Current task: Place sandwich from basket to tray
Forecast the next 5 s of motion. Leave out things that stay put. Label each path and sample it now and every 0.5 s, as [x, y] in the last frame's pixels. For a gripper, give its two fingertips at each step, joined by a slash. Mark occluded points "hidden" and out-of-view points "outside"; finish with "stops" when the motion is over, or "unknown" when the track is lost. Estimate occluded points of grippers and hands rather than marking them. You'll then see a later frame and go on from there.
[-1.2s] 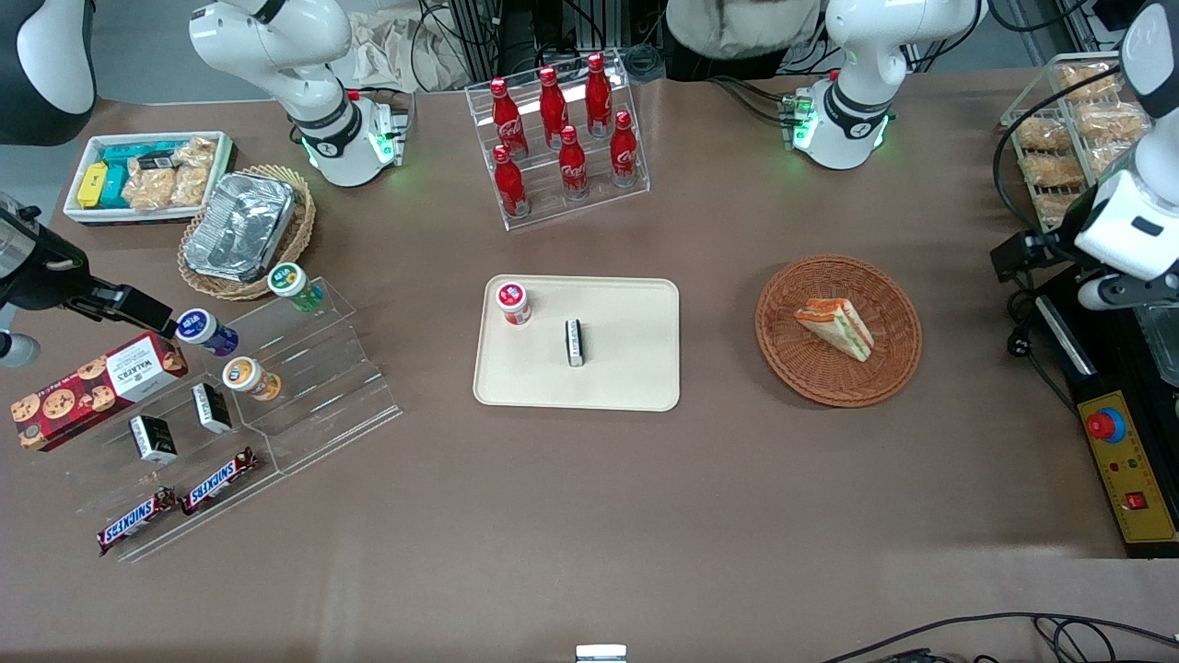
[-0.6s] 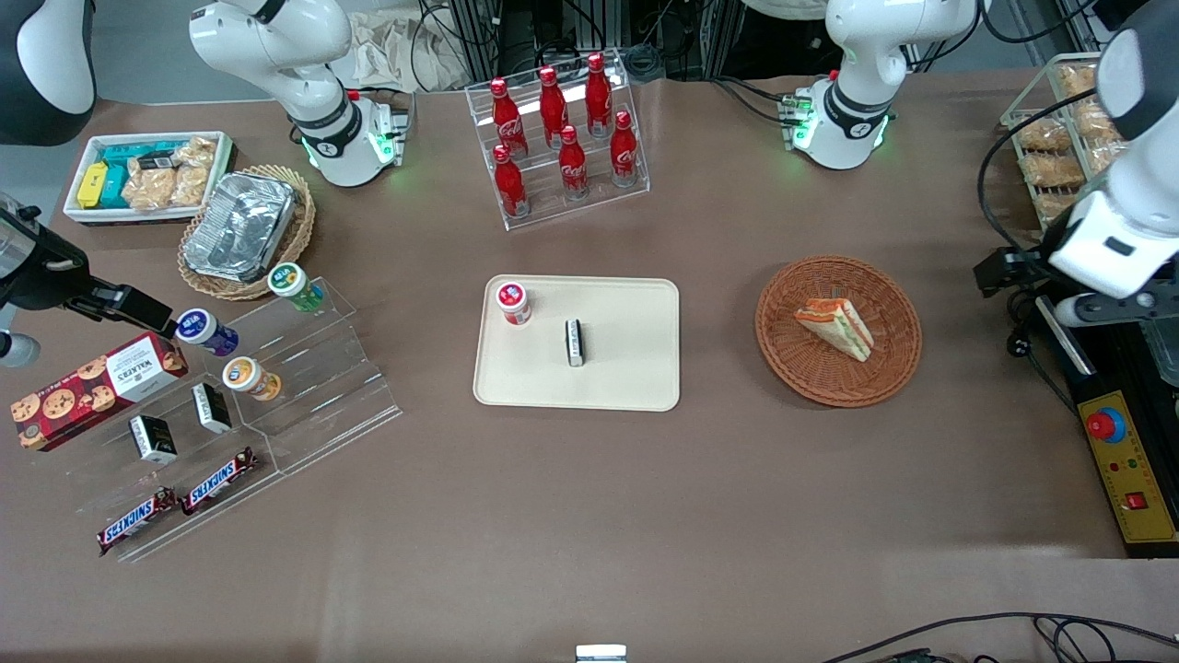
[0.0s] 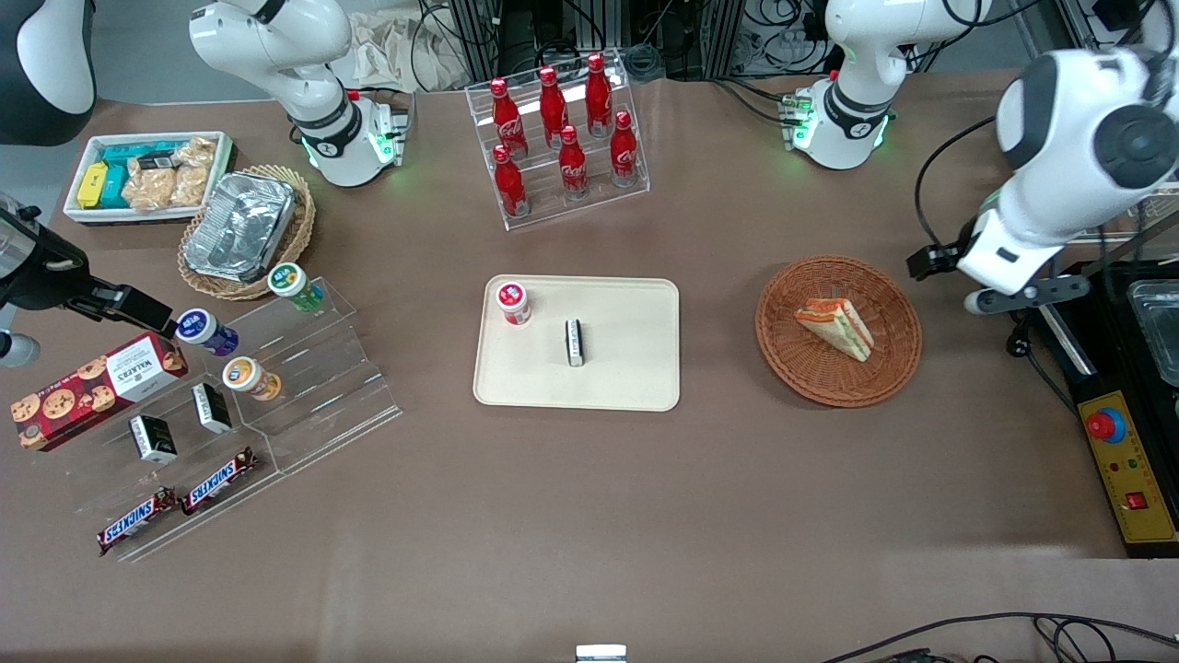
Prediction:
wrapped triangular sandwich: [836, 328] [836, 328] [836, 328] [836, 328] [836, 328] [836, 328] [852, 327] [888, 326] [923, 322] [891, 310] [806, 308]
gripper: [920, 276]/[980, 264] [869, 309]/[912, 279] [845, 342]/[876, 305] [837, 341]/[867, 304] [828, 337]/[858, 300] [832, 334]/[850, 314] [863, 327]/[871, 316] [899, 325]/[907, 319] [932, 319]/[942, 313] [898, 303]/[909, 299] [815, 287]/[825, 283]

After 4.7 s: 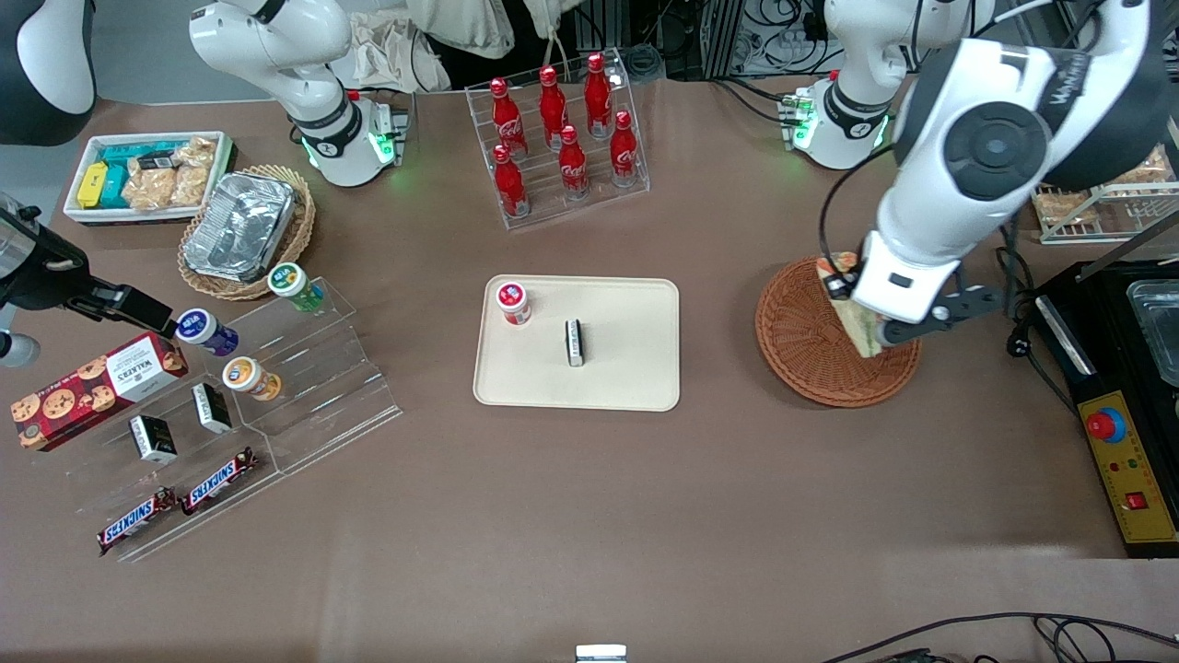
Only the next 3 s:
wrapped triangular sandwich: [851, 306] [763, 310] [687, 342] [645, 338] [650, 350] stops
gripper: [858, 295]/[869, 291] [765, 300]/[775, 297] [676, 327]/[686, 326] [638, 326]/[646, 327] [644, 339]/[656, 340] [650, 343]/[697, 339] [750, 354]/[808, 338]

